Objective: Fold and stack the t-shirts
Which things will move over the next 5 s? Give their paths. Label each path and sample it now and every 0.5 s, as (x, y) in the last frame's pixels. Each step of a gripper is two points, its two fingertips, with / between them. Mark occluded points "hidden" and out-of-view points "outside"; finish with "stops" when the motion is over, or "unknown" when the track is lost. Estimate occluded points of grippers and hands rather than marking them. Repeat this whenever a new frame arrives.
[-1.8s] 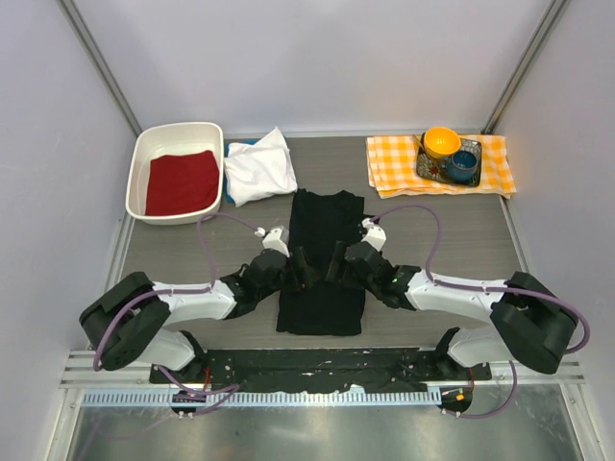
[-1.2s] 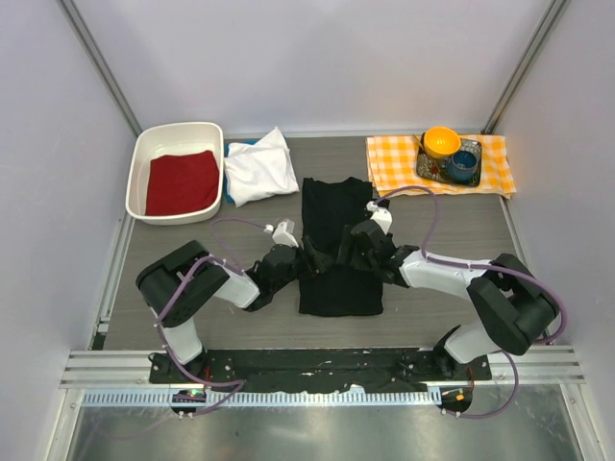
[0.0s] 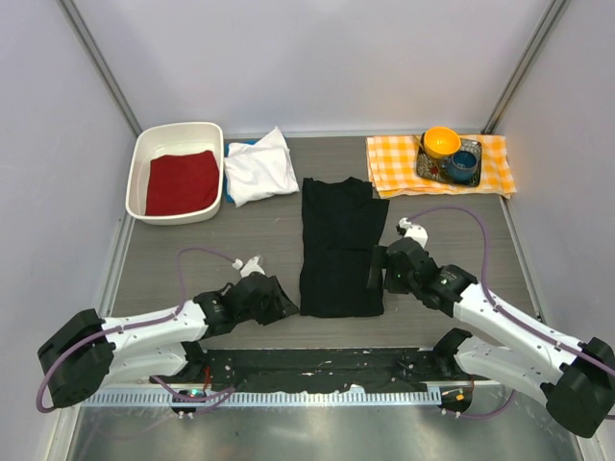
black t-shirt: (341, 247) (341, 247) (341, 247) (341, 247) (340, 248) (339, 249) (339, 249) (339, 246) (341, 230) (344, 217) (345, 210)
robot's left gripper: (288, 313)/(297, 308) (293, 307)/(301, 303) (295, 309)/(303, 305) (303, 307)/(305, 306) (300, 306)/(300, 305) (296, 309)/(296, 309) (296, 309)/(296, 309) (295, 307)/(295, 307) (315, 252)/(315, 252) (316, 215)/(316, 215) (316, 192)/(316, 192)
robot's right gripper: (367, 278)/(398, 281) (369, 280)/(399, 284) (368, 283)/(398, 287) (369, 287)/(397, 290) (367, 300)/(391, 305) (370, 312)/(383, 316) (367, 313)/(376, 316) (372, 310)/(372, 310) (366, 264)/(366, 264) (375, 226)/(375, 226) (372, 197)/(372, 197)

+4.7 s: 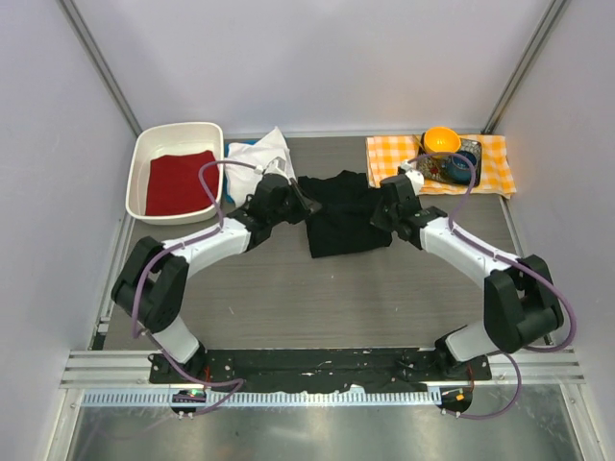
black t-shirt: (346, 213) (345, 207) (343, 202) (341, 202) (341, 202) (341, 202) (341, 202) (341, 202) (341, 202) (342, 202) (346, 205)
robot's left gripper: (319, 205)/(319, 205) (312, 184)/(312, 184) (300, 188)/(308, 182) (289, 168)/(313, 153) (281, 252)/(306, 239) (270, 266)/(294, 253) (271, 266)/(294, 253) (267, 259)/(289, 245) (270, 252)/(290, 237) (271, 247)/(290, 231) (284, 239)/(299, 222)
robot's right gripper: (376, 217)/(376, 217) (368, 182)/(368, 182) (356, 177)/(360, 179) (359, 155)/(386, 165) (325, 198)/(356, 195) (341, 257)/(358, 232) (358, 271)/(370, 244) (350, 254)/(357, 228) (344, 233)/(352, 211) (348, 228)/(348, 227) (352, 226)/(352, 226)

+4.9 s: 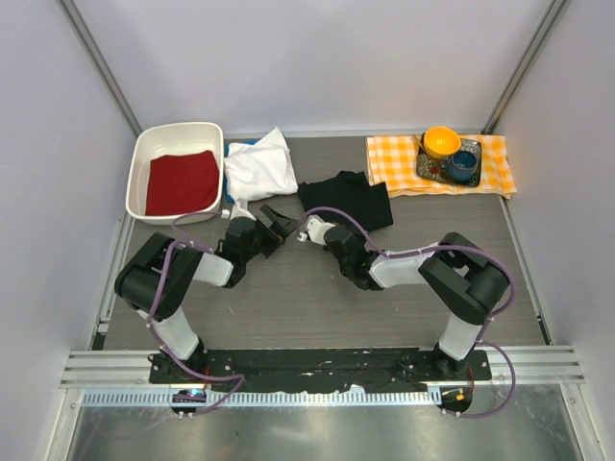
black t-shirt: (346, 205) (345, 210) (343, 213) (342, 217) (343, 222) (343, 228) (345, 235) (347, 239) (337, 213) (316, 184) (286, 164)
robot's left gripper: (283, 240)/(299, 223) (293, 238)/(303, 220) (306, 236)/(308, 216) (312, 230)/(313, 212) (316, 230)/(317, 211) (320, 233)/(324, 217) (323, 237)/(323, 236) (324, 234)/(325, 233) (320, 203)/(322, 202) (312, 174)/(313, 173) (274, 143)/(275, 142)
robot's right gripper: (352, 227)/(352, 226) (350, 227)/(351, 226) (349, 230)/(349, 229) (347, 236)/(347, 235) (346, 240)/(347, 239) (340, 246)/(341, 245) (340, 253)/(340, 252) (339, 270)/(359, 246) (340, 265)/(369, 247) (343, 276)/(373, 260) (337, 278)/(367, 262)

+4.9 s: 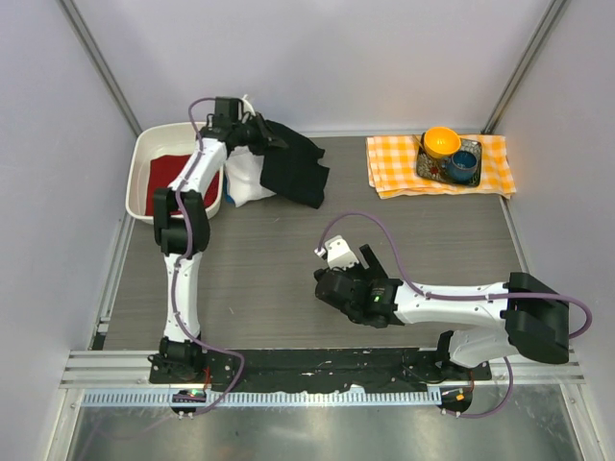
black t-shirt: (291, 163) (269, 163) (248, 149) (249, 162) (248, 165) (246, 165) (245, 165) (251, 168) (257, 171) (274, 177) (279, 180)
white folded t-shirt: (259, 169) (259, 169) (256, 171) (259, 170) (259, 170) (259, 170) (259, 170) (265, 172) (271, 174) (284, 179) (286, 180)
robot's left gripper: (286, 147)/(287, 146) (257, 152)/(258, 151) (231, 132)/(232, 130) (235, 152)/(236, 151) (219, 165)/(234, 145) (180, 156)/(203, 133) (198, 213)/(220, 190) (205, 214)/(228, 193) (217, 214)/(240, 194) (216, 215)/(241, 197) (231, 211)/(255, 195)
robot's right gripper: (338, 278)/(369, 262) (334, 281)/(364, 264) (333, 281)/(363, 264) (332, 284)/(361, 266) (324, 270)/(354, 254) (277, 182)/(308, 175) (235, 167)/(260, 165) (241, 175)/(263, 176) (266, 184)/(291, 184) (283, 187)/(310, 185) (257, 145)/(285, 140)

